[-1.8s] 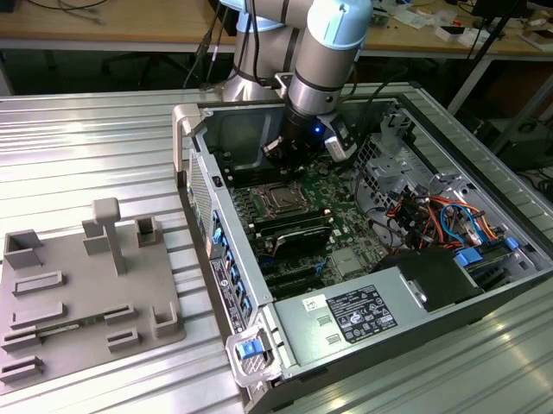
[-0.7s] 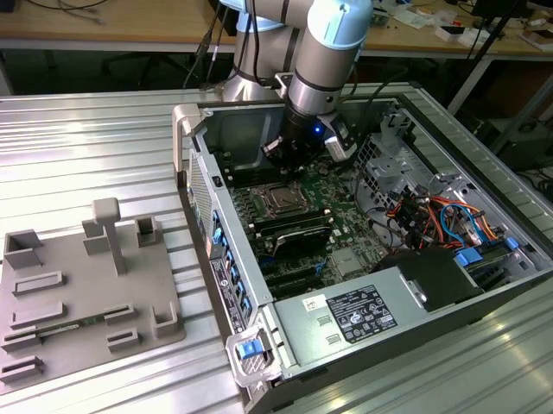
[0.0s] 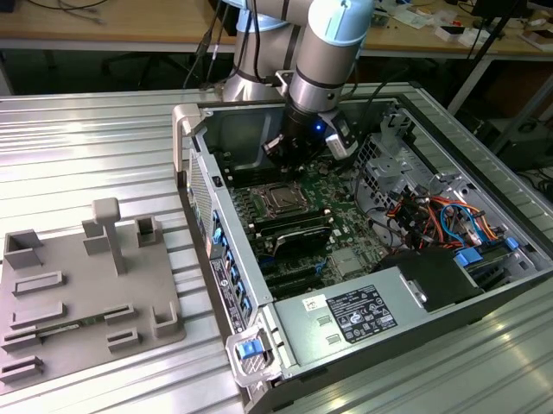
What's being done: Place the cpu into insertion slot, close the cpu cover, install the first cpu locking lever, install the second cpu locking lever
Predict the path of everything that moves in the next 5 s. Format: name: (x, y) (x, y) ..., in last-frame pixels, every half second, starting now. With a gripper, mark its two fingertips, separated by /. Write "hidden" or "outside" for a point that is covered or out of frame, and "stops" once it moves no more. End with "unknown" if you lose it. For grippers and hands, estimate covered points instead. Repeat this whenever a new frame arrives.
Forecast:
gripper: (289, 174)/(289, 174) (290, 176)/(290, 176) (293, 181)/(292, 181) (296, 185)/(296, 185) (302, 184)/(302, 184) (304, 182)/(303, 182) (306, 182)/(305, 182) (308, 186)/(308, 186) (311, 191)/(311, 191) (314, 194)/(314, 194) (314, 195)/(314, 196)

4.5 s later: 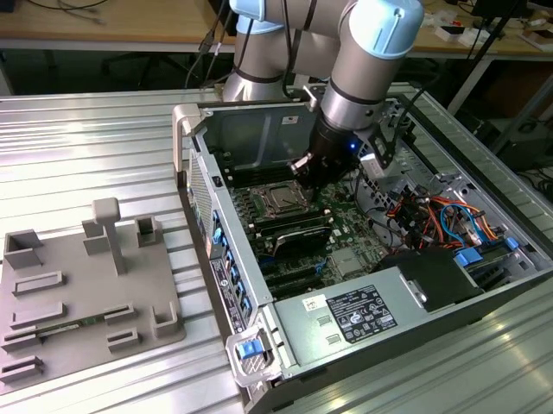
gripper: (314, 194)/(314, 194) (314, 195)/(314, 196) (315, 195)/(315, 195) (313, 197)/(312, 198) (308, 200)/(308, 200) (303, 201)/(303, 201) stops

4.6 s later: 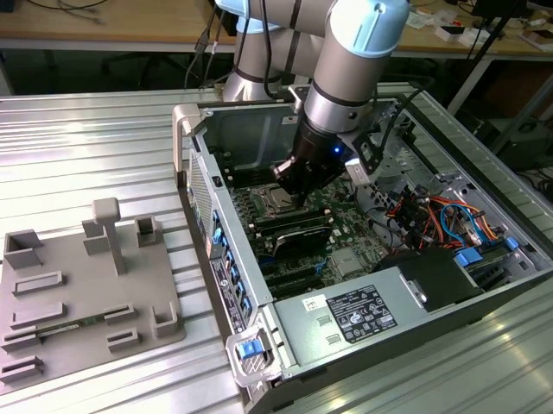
second metal cpu locking lever: (298, 203) (297, 203) (296, 204) (295, 205) (294, 206) (293, 206) (293, 207) (292, 208) stops
gripper: (300, 200)/(300, 200) (299, 201)/(299, 201) (297, 202)/(297, 202) (295, 203)/(295, 203) (292, 204)/(291, 204) (289, 205)/(289, 205) (288, 205)/(288, 205) (288, 207)/(287, 207) (286, 207)/(286, 207) stops

